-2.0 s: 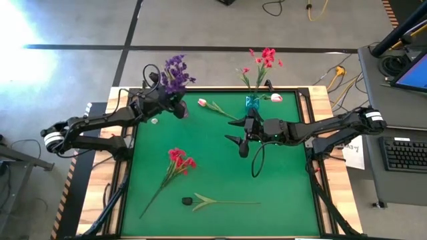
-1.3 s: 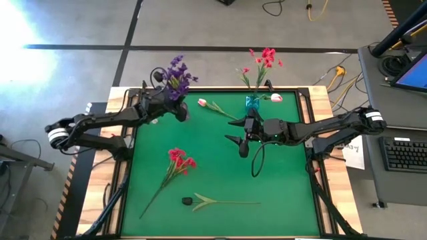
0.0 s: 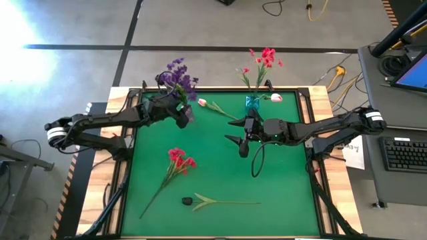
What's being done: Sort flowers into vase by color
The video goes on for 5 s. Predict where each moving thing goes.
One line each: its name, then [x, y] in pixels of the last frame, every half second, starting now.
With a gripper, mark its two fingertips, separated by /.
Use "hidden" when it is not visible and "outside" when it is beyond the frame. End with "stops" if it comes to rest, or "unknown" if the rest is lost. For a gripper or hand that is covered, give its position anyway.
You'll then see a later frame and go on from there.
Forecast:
robot's left gripper: [185, 99]/[190, 106] [183, 99]/[188, 106] [179, 101]/[184, 107] [179, 103]/[183, 110] [179, 106]/[183, 112] [177, 114]/[180, 120] [180, 129]/[182, 136] [177, 136]/[179, 143] stops
robot's right gripper: [225, 135]/[228, 123] [225, 135]/[228, 123] [225, 133]/[229, 122] [225, 132]/[229, 121] [225, 131]/[229, 120] [226, 130]/[230, 120] [222, 127]/[227, 118] [216, 124]/[221, 115] [216, 119]/[221, 112] stops

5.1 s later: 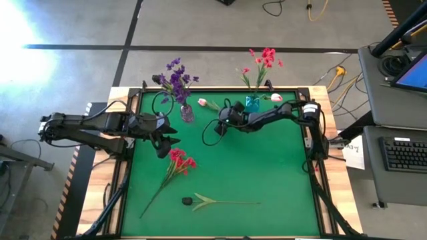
pink tulip: [219, 110] [218, 111] [218, 114] [217, 121] [224, 133] [224, 137] [225, 141] [231, 134] [240, 120] [250, 107] [262, 80]
robot's left gripper: [178, 133]/[180, 141] [177, 131]/[180, 138] [177, 131]/[180, 138] [177, 131]/[180, 138] [179, 130]/[181, 138] [179, 130]/[181, 138] [179, 130]/[182, 138] [181, 131]/[184, 138] [180, 147]/[179, 157] [181, 150]/[180, 160] [180, 140]/[181, 151]
robot's right gripper: [219, 117]/[224, 110] [218, 117]/[223, 112] [217, 120]/[219, 118] [220, 124]/[220, 124] [226, 136]/[226, 136] [228, 147]/[230, 141] [225, 144]/[227, 137] [227, 144]/[227, 143] [227, 141]/[227, 141] [241, 118]/[241, 118] [260, 85]/[260, 85]

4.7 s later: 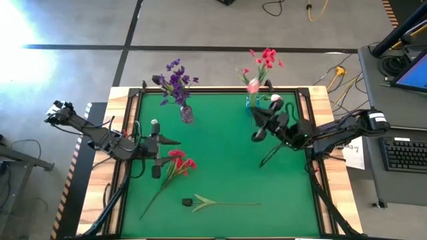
pink tulip: [254, 101] [266, 71] [271, 64] [262, 66] [259, 67] [258, 66] [256, 71] [254, 80] stops
pink tulip: [266, 98] [270, 91] [268, 87] [266, 88] [268, 88] [268, 87] [268, 88] [268, 89] [271, 88] stops
red flower sprig: [260, 70] [259, 70] [255, 70] [252, 70] stops
robot's left gripper: [181, 145]/[181, 156] [181, 141]/[182, 152] [181, 139]/[183, 150] [181, 138]/[183, 149] [181, 138]/[183, 149] [181, 138]/[183, 149] [181, 138]/[183, 149] [181, 138]/[183, 148] [180, 139]/[182, 148] [172, 173]/[175, 179] [165, 184]/[171, 188]
robot's right gripper: [251, 105]/[251, 105] [266, 75]/[266, 75] [268, 67]/[268, 67] [259, 70]/[259, 70] [260, 70]/[260, 70] [257, 68]/[257, 68] [255, 70]/[259, 69] [254, 73]/[262, 71] [257, 79]/[267, 75] [251, 102]/[260, 94] [248, 121]/[255, 111]

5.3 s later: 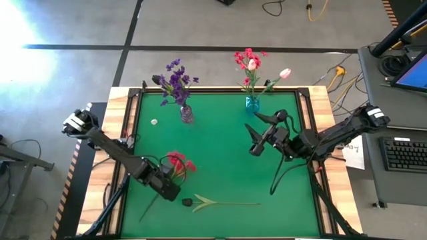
red flower sprig: [171, 177] [171, 178] [178, 175] [186, 172] [201, 163] [220, 151] [227, 150] [229, 149] [238, 129] [272, 84] [273, 77]
robot's left gripper: [165, 187]/[171, 192] [163, 183]/[169, 188] [163, 184]/[167, 188] [171, 189]/[171, 189] [201, 168]/[201, 168] [214, 154]/[214, 154] [220, 156]/[220, 156] [221, 151]/[221, 152] [213, 147]/[215, 156] [211, 145]/[211, 153] [211, 146]/[211, 153]
robot's right gripper: [246, 123]/[253, 113] [246, 123]/[252, 113] [245, 124]/[251, 114] [243, 124]/[250, 115] [232, 150]/[234, 140] [221, 156]/[222, 145] [216, 157]/[218, 143] [217, 152]/[217, 149] [226, 134]/[226, 134] [261, 85]/[261, 85] [268, 75]/[268, 75]

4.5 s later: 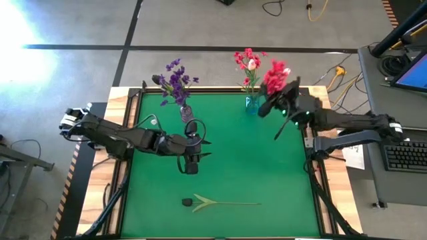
red flower sprig: [272, 84] [273, 77] [274, 71] [272, 71] [270, 74] [268, 76] [266, 79] [264, 83] stops
robot's left gripper: [211, 145]/[211, 153] [211, 146]/[211, 153] [209, 147]/[209, 153] [209, 147]/[209, 153] [209, 147]/[208, 153] [209, 147]/[209, 153] [209, 147]/[209, 153] [209, 147]/[208, 153] [208, 147]/[208, 153] [208, 147]/[208, 154] [202, 163]/[202, 169]
robot's right gripper: [261, 85]/[261, 85] [268, 75]/[268, 75] [268, 71]/[269, 70] [264, 72]/[264, 72] [262, 73]/[265, 72] [261, 76]/[266, 73] [258, 78]/[269, 73] [258, 79]/[273, 73] [261, 81]/[276, 74] [267, 81]/[282, 74] [263, 98]/[270, 89]

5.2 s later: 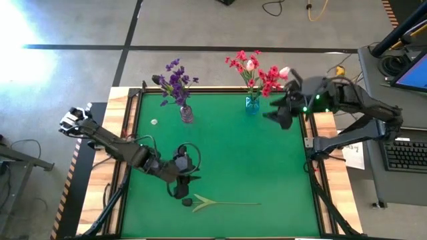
black tulip: [213, 202] [213, 202] [213, 202] [213, 202] [214, 202] [215, 202] [224, 201] [231, 183] [234, 176] stops
robot's left gripper: [200, 171]/[200, 177] [196, 180]/[197, 186] [193, 187]/[193, 193] [191, 193]/[191, 199] [193, 196]/[194, 203] [194, 195]/[195, 201] [195, 192]/[196, 199] [200, 190]/[201, 197] [223, 180]/[222, 185] [232, 172]/[232, 177] [234, 165]/[234, 176]
robot's right gripper: [263, 115]/[269, 105] [269, 162]/[274, 150] [248, 201]/[251, 183] [222, 211]/[222, 194] [213, 213]/[214, 201] [212, 205]/[212, 204] [223, 201]/[223, 201] [234, 187]/[234, 187] [240, 165]/[240, 165] [242, 175]/[242, 175] [236, 171]/[236, 171]

